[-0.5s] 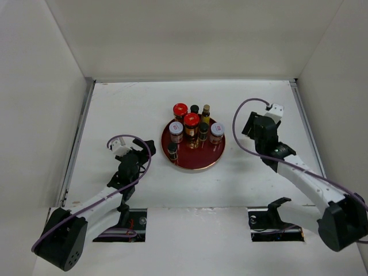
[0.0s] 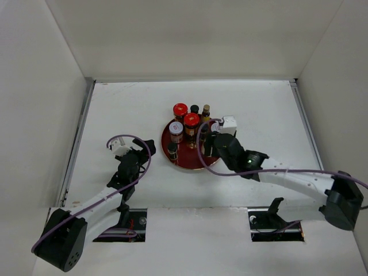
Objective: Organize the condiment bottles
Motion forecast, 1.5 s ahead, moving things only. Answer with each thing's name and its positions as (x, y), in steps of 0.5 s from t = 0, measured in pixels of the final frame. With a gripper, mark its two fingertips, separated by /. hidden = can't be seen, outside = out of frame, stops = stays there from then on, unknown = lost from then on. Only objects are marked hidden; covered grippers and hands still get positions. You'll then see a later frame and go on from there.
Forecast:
black-capped white bottle: (208, 146) (193, 145) stops
robot's right gripper: (205, 143)/(219, 141) (188, 145)/(202, 142) (192, 128)/(212, 126) (253, 114)/(269, 123)

